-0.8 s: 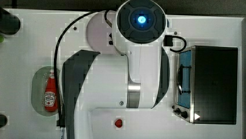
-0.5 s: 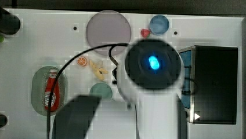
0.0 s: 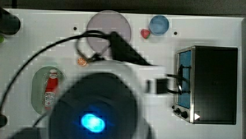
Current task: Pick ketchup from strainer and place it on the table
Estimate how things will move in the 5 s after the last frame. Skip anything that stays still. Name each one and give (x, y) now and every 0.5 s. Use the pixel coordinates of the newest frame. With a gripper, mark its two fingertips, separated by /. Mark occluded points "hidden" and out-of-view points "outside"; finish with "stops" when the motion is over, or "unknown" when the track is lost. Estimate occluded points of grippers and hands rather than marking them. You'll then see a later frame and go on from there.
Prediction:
red ketchup bottle: (52, 92) (52, 92) (52, 92) (52, 92) (52, 92) (52, 92) (52, 90) (48, 89) (44, 92) (45, 80) (83, 58)
gripper: (126, 86)/(102, 64) (72, 90)/(50, 81) (41, 100)/(19, 97) (43, 96)/(22, 96) (52, 102)/(34, 102) (55, 100)/(38, 100) (57, 99)/(45, 98) (55, 97)/(43, 97) (45, 104)/(32, 101) (46, 92)/(31, 90) (81, 70)/(66, 65)

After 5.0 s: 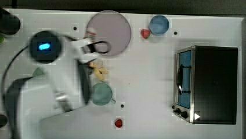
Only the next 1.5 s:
gripper: (85, 69)/(70, 63) (131, 63)/(118, 55) (142, 80)/(131, 73) (137, 81)/(127, 75)

